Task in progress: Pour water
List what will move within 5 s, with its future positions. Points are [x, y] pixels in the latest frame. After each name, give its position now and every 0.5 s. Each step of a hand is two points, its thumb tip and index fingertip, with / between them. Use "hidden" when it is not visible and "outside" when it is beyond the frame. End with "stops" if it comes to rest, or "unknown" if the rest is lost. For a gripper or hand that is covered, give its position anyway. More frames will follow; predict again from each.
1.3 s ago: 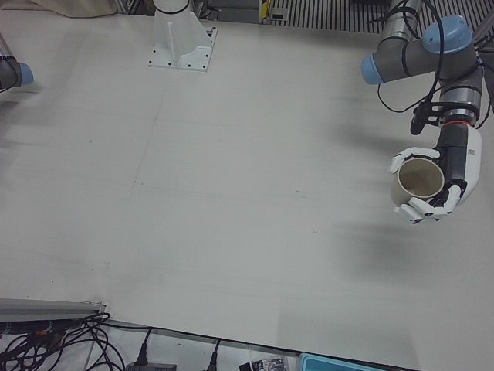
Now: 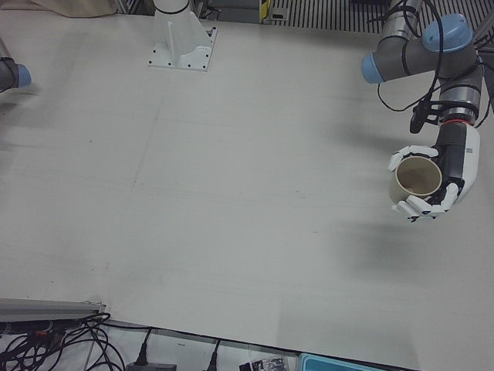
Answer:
beige cup: [415, 180] [415, 180] [416, 180] [415, 180] [415, 180] [415, 180] [413, 179] [409, 176] [326, 170] [236, 164] [154, 156]
right robot hand: [390, 169]/[408, 199] [389, 169]/[406, 199] [390, 169]/[407, 199] [389, 169]/[406, 199] [389, 169]/[407, 199] [390, 169]/[407, 199] [388, 167]/[405, 197] [385, 165]/[401, 195] [308, 156]/[315, 187] [225, 146]/[221, 178] [150, 136]/[136, 168]

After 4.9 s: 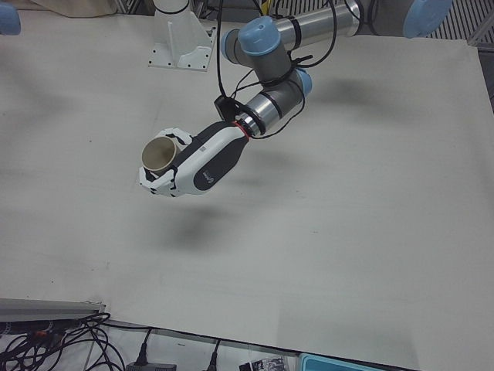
beige cup: [161, 158] [125, 144] [90, 130] [78, 125] [76, 124] [86, 128] [141, 148] [196, 168] [258, 183] [343, 182] [402, 181]
white paper cup: hidden hidden [5, 93] [4, 92] [4, 91] [3, 97] [3, 128] [3, 160] [5, 184] [11, 186] [15, 187]
right robot hand: [156, 138]/[143, 171] [123, 124]/[106, 155] [90, 109]/[69, 140] [80, 104]/[56, 135] [78, 104]/[54, 134] [87, 107]/[64, 138] [136, 129]/[121, 160] [186, 150]/[179, 183] [242, 167]/[243, 201] [324, 170]/[332, 199] [382, 171]/[394, 198]

